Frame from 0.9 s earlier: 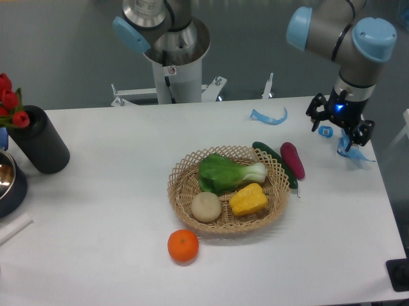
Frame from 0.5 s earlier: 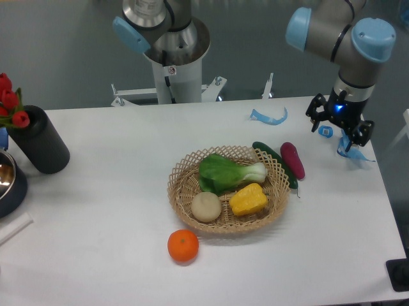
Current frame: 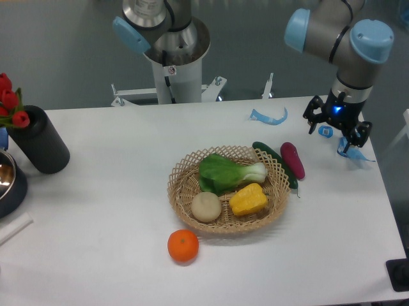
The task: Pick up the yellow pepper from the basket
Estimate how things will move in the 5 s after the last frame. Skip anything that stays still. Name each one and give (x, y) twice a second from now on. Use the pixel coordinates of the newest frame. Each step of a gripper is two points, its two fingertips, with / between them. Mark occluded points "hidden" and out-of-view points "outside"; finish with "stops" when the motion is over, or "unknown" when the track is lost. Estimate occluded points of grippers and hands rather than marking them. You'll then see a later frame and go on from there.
yellow pepper: (248, 200) (248, 200) (248, 200) (248, 200) (248, 200) (248, 201) (247, 201) (246, 202) (248, 200) (263, 189) (300, 177)
gripper: (345, 150)/(314, 132) (333, 161)/(302, 142) (307, 179)/(277, 158) (281, 198)/(252, 176) (270, 205)/(241, 184) (265, 210)/(237, 190) (267, 208)/(239, 188) (263, 205)/(242, 190) (266, 203)/(245, 189) (279, 192)/(257, 179) (318, 181)/(294, 168)

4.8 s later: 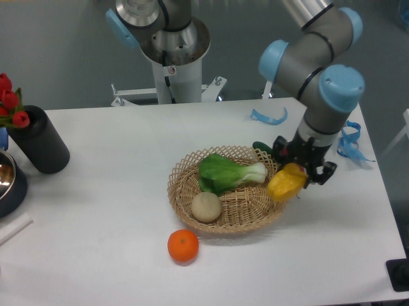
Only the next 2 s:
yellow pepper: (287, 182) (327, 168) (338, 162) (343, 160) (353, 158)
gripper: (304, 186)/(280, 173) (349, 171)/(324, 158) (358, 163)/(333, 150) (360, 164)/(336, 151) (374, 162)/(349, 149)

